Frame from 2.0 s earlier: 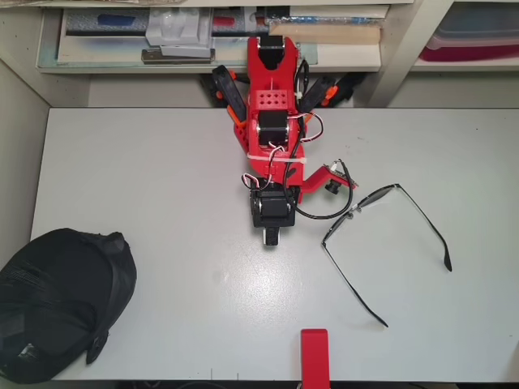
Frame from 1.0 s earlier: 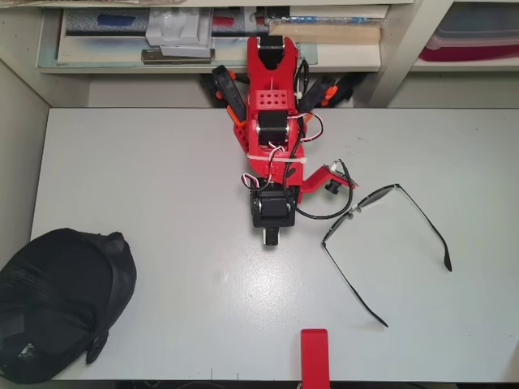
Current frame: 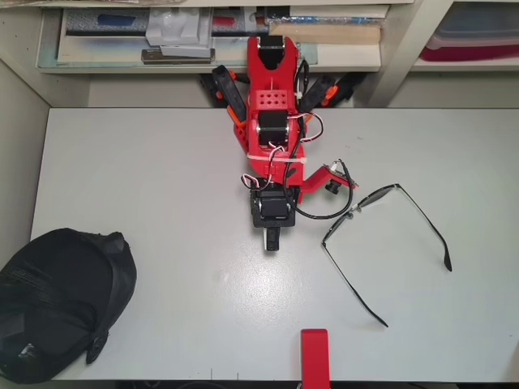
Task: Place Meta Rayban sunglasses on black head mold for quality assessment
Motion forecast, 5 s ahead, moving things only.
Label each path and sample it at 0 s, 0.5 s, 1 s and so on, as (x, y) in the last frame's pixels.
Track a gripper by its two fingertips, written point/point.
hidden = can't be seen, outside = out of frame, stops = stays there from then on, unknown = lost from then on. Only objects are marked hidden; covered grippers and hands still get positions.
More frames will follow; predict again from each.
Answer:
black gripper: (271, 238)/(272, 250) (271, 238)/(272, 250) (267, 237)/(268, 247) (274, 239)/(276, 250) (315, 241)/(317, 254) (355, 220)/(359, 231) (361, 208)/(369, 218) (356, 205)/(364, 215) (354, 205)/(362, 215) (352, 204)/(361, 214) (350, 202)/(361, 214)

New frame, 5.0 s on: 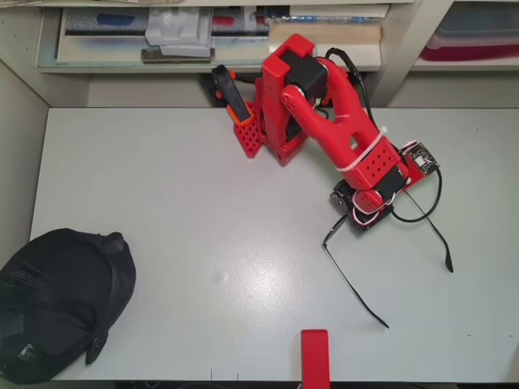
black sunglasses: (380, 241) (381, 241) (382, 242) (382, 242) (382, 242) (378, 238) (385, 246) (383, 250) (384, 270) (386, 276) (335, 270)
black gripper: (350, 202)/(361, 214) (352, 203)/(362, 215) (353, 203)/(362, 215) (354, 202)/(364, 214) (353, 202)/(362, 214) (354, 204)/(358, 209) (362, 212)/(366, 216) (363, 216)/(367, 220) (366, 233)/(369, 237) (371, 235)/(373, 239) (331, 224)/(332, 229)

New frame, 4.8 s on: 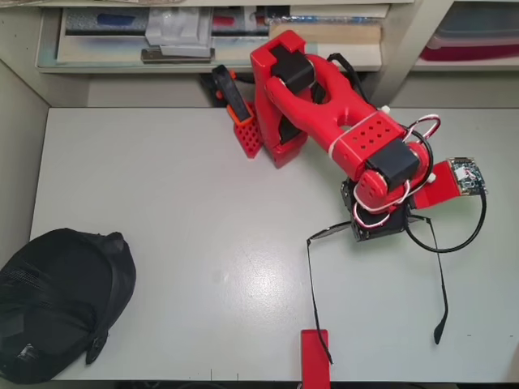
black sunglasses: (375, 266) (275, 276) (185, 255) (108, 204) (116, 203) (140, 198) (146, 203) (151, 209) (148, 211) stops
black gripper: (366, 220)/(367, 225) (279, 229)/(279, 233) (203, 209)/(201, 214) (142, 166)/(139, 170) (152, 168)/(148, 172) (174, 168)/(170, 171) (179, 175)/(175, 178) (184, 181)/(180, 184) (182, 185)/(178, 188) stops

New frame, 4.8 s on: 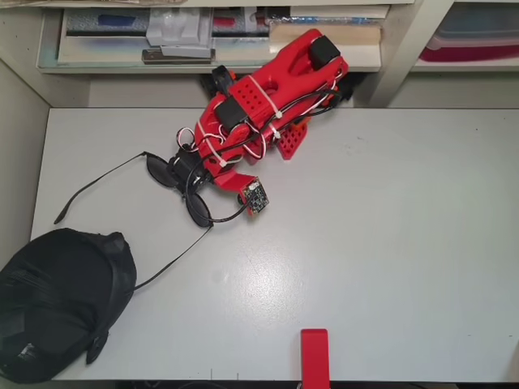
black sunglasses: (148, 212) (144, 217) (136, 224) (114, 243) (98, 254) (77, 268) (73, 271) stops
black gripper: (181, 186)/(177, 189) (175, 189)/(171, 192) (168, 196)/(164, 199) (147, 213)/(143, 216) (130, 223)/(126, 226) (110, 232)/(106, 235) (109, 230)/(100, 239) (123, 216)/(109, 229) (138, 205)/(121, 216) (139, 198)/(138, 211) (127, 204)/(138, 220)

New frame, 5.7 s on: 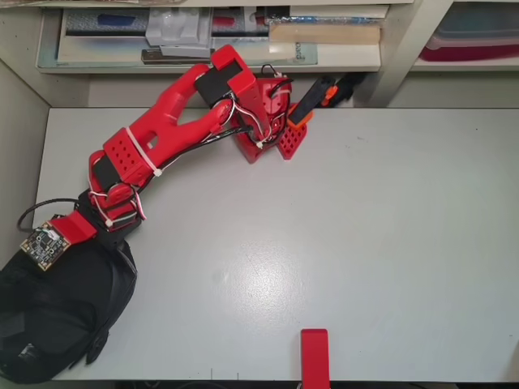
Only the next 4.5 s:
black gripper: (104, 226)/(116, 242) (104, 224)/(116, 240) (99, 224)/(111, 240) (94, 225)/(106, 241) (87, 233)/(100, 249) (87, 234)/(99, 250) (91, 237)/(103, 253) (102, 234)/(106, 250) (115, 225)/(109, 242) (129, 217)/(111, 234)

